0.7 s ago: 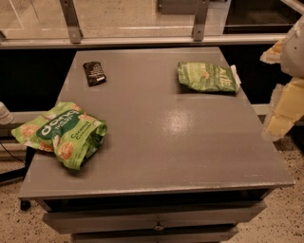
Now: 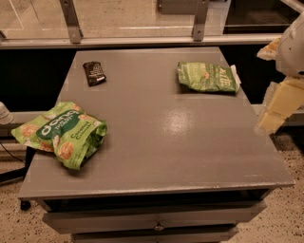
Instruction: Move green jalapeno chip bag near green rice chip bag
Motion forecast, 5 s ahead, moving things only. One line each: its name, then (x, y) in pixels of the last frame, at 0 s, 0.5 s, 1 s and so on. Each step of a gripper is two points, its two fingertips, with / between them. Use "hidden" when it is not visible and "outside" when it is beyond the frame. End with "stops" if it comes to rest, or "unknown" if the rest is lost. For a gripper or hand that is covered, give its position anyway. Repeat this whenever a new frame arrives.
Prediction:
green jalapeno chip bag: (209, 77) (209, 77) (209, 77) (209, 77) (209, 77) (209, 77) (209, 77) (208, 77) (205, 77) (198, 80) (174, 93)
robot gripper with yellow fingers: (260, 131)/(258, 55) (237, 122)/(244, 53) (217, 113)/(231, 51) (201, 105)/(220, 51) (192, 100)/(214, 52) (184, 98)/(208, 58) (181, 93)/(200, 64) (181, 87)/(194, 68) (182, 82)/(191, 69) (177, 82)/(184, 73) (156, 94)/(163, 84)

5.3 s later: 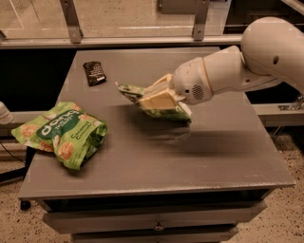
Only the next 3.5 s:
green jalapeno chip bag: (156, 103) (136, 114) (127, 118) (127, 121) (127, 123) stops
robot gripper with yellow fingers: (140, 103)/(146, 91) (121, 115)/(126, 102) (110, 121)/(116, 109) (111, 130)/(116, 108) (114, 151)/(119, 101) (134, 148)/(136, 93) (154, 144)/(154, 86) (167, 142)/(166, 81)

